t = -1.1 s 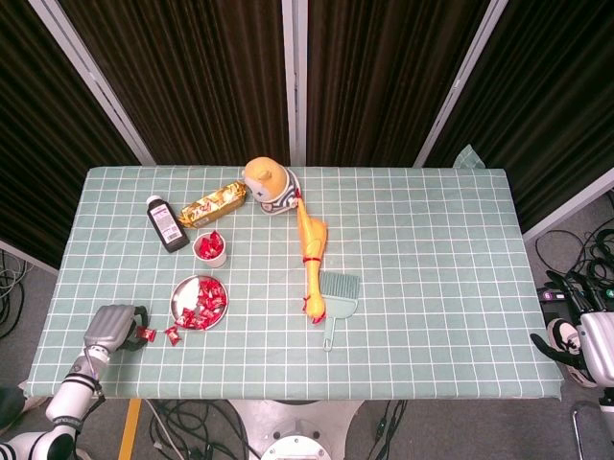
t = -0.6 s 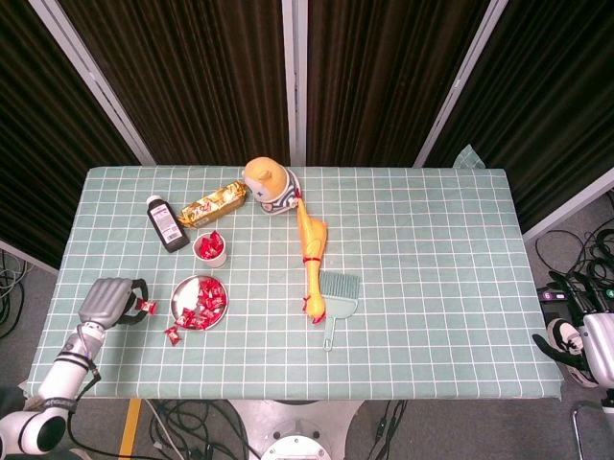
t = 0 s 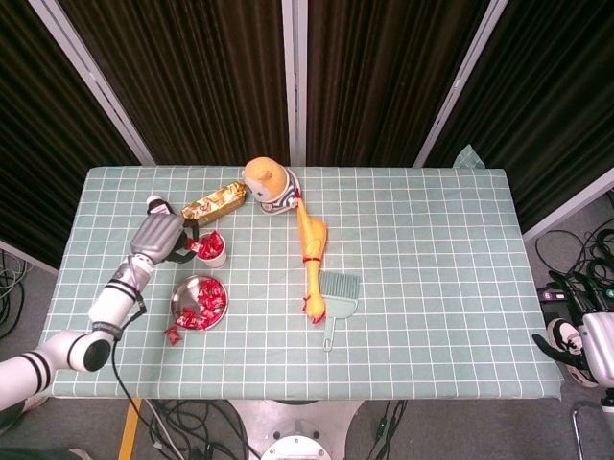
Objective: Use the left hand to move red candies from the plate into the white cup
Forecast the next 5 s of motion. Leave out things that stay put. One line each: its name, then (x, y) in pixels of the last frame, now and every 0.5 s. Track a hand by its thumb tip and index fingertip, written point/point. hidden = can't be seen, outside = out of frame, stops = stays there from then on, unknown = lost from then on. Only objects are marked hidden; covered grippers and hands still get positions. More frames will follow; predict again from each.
red wrapped candy: (173, 335) (173, 335) (173, 335) (173, 335) (173, 335) (173, 336) (172, 337) (167, 328) (179, 277) (194, 250) (200, 244)
left robot hand: (194, 252)/(196, 240) (199, 255)/(205, 237) (176, 267)/(178, 239) (163, 301)/(167, 275) (167, 338)/(177, 322) (169, 343)/(178, 328) (167, 344)/(175, 330) (164, 333)/(168, 322) (177, 283)/(180, 270) (192, 257)/(195, 244) (197, 250)/(201, 238)
right robot hand: (534, 335)/(550, 272) (535, 335)/(551, 272) (534, 335)/(549, 272) (532, 335)/(547, 272) (531, 335)/(546, 272) (530, 334)/(546, 271) (530, 335)/(545, 271) (530, 335)/(545, 271) (524, 337)/(535, 272) (524, 337)/(535, 273) (528, 336)/(540, 272)

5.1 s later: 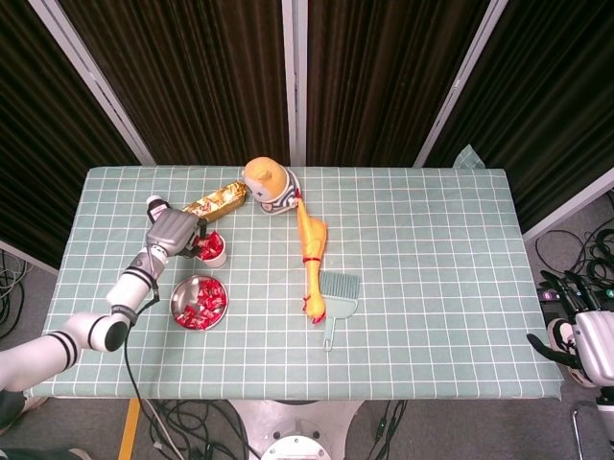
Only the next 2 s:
left robot hand: (199, 249)/(202, 237) (203, 249)/(210, 232) (187, 250)/(192, 220) (137, 266)/(135, 225) (94, 292)/(88, 250)

